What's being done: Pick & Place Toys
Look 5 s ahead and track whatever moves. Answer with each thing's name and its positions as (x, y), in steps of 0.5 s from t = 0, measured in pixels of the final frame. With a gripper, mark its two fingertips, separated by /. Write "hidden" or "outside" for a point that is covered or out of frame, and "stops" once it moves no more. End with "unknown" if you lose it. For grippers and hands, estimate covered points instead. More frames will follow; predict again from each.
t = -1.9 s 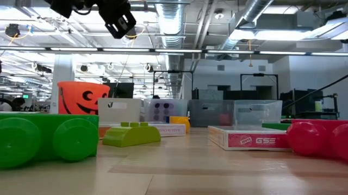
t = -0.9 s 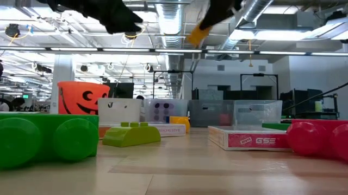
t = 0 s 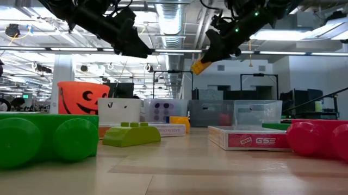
yellow-orange toy brick: (201, 65) (223, 99) (214, 109) (206, 119) (204, 121) hidden hidden (204, 121) (204, 121) hidden hidden
blue toy brick: (173, 120) (173, 120) (173, 120) (173, 120) (173, 120) hidden (174, 105) (191, 67) (216, 66) (206, 122) (206, 122)
yellow rounded toy block: (179, 124) (179, 124) (179, 124) (179, 124) (179, 124) (173, 123) stops
robot's left gripper: (147, 57)/(151, 54) (145, 60)/(150, 55) (151, 57)/(153, 51) (161, 72)/(162, 72) (156, 61)/(159, 59) (156, 60)/(159, 58) (156, 61)/(159, 58) (155, 61)/(159, 58) (155, 62)/(160, 56) (158, 55)/(164, 48) (158, 55)/(164, 47)
robot's right gripper: (202, 63)/(205, 64) (213, 78)/(222, 80) (203, 67)/(214, 70) (199, 63)/(213, 68) (176, 104)/(194, 106) (173, 127)/(189, 129) (172, 114)/(177, 115) (199, 59)/(203, 60) (221, 61)/(225, 61) (216, 90)/(225, 86) (204, 69)/(213, 64)

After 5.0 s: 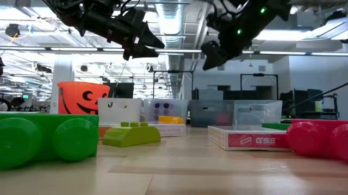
long green toy block: (22, 126) (22, 126) (22, 126) (22, 126) (22, 126) (22, 126) (22, 126) (22, 126) (22, 126) (28, 122) (33, 123)
robot's left gripper: (158, 55)/(164, 47) (158, 55)/(164, 47) (163, 50)/(166, 39) (169, 37)/(163, 22) (116, 106)/(105, 99) (56, 97)/(41, 92) (39, 102)/(20, 97) (34, 116)/(9, 117) (28, 129)/(6, 134) (57, 100)/(56, 100) (85, 41)/(84, 39)
robot's right gripper: (204, 69)/(213, 64) (208, 43)/(218, 40) (247, 15)/(253, 26) (255, 37)/(261, 47) (243, 47)/(250, 51) (230, 60)/(238, 57) (225, 66)/(234, 62) (225, 66)/(234, 63) (225, 66)/(234, 63) stops

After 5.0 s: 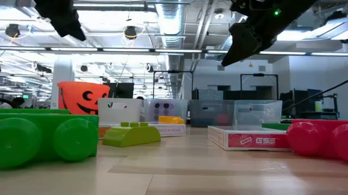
long green toy block: (33, 123) (33, 123) (33, 123) (33, 123) (32, 123) (34, 121) (60, 107) (89, 100) (118, 93) (120, 105) (117, 111)
robot's left gripper: (85, 41)/(84, 39) (75, 79)/(62, 77) (65, 106)/(47, 107) (73, 108)/(58, 108) (63, 116)/(37, 114) (51, 131)/(32, 132) (104, 95)/(102, 96) (130, 36)/(134, 38) (130, 47)/(135, 50) (139, 50)/(145, 52) (137, 67)/(129, 57)

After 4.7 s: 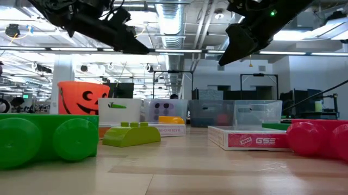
robot's left gripper: (147, 53)/(150, 51) (119, 78)/(111, 66) (78, 104)/(71, 99) (62, 122)/(54, 118) (84, 114)/(88, 107) (90, 34)/(90, 20) (65, 51)/(63, 43) (76, 75)/(75, 70) (80, 103)/(84, 94) (69, 106)/(67, 98) (57, 113)/(59, 109)
robot's right gripper: (220, 64)/(229, 60) (219, 63)/(228, 60) (217, 61)/(226, 59) (216, 60)/(225, 58) (216, 61)/(225, 58) (218, 46)/(229, 48) (218, 36)/(228, 40) (218, 36)/(228, 41) (218, 38)/(228, 42) stops

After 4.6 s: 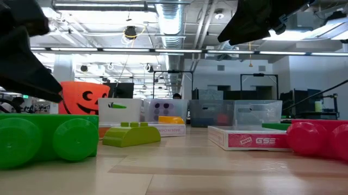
small lime toy brick: hidden hidden hidden hidden hidden hidden hidden (123, 80) (143, 24) (143, 8) (159, 4)
robot's left gripper: (63, 99)/(63, 91) (55, 122)/(58, 116) (54, 127)/(58, 120) (65, 127)/(67, 124) (70, 134)/(72, 137) (75, 133)/(78, 134) (83, 126)/(87, 124) (123, 104)/(128, 101) (141, 30)/(138, 17) (140, 12)/outside (159, 12)/outside
robot's right gripper: (219, 40)/(229, 43) (219, 40)/(229, 44) (218, 42)/(228, 45) (217, 43)/(228, 46) (217, 43)/(228, 46) (217, 43)/(227, 47) (217, 43)/(228, 47) (215, 50)/(224, 49) (185, 8)/(188, 8) outside/(173, 3) outside/(169, 2)

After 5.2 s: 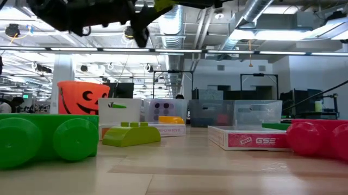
small lime toy brick: (165, 3) (180, 15) (195, 27) (208, 55) (214, 83) hidden hidden hidden hidden hidden hidden
robot's left gripper: (172, 5)/outside (175, 12)/outside (173, 24)/(171, 7) (153, 26)/(151, 10) (151, 33)/(150, 19) (155, 40)/(154, 28) (157, 93)/(156, 93) (173, 101)/(169, 105) (176, 109)/(171, 115) (167, 99)/(160, 103) (165, 106)/(153, 112)
robot's right gripper: outside/(170, 1) outside (179, 14)/(180, 13) (197, 54)/(199, 54) (205, 80)/(210, 80) (195, 75)/(205, 76) (193, 60)/(203, 62) (193, 61)/(204, 63) (195, 64)/(206, 65) (199, 67)/(210, 68) (199, 66)/(209, 68)

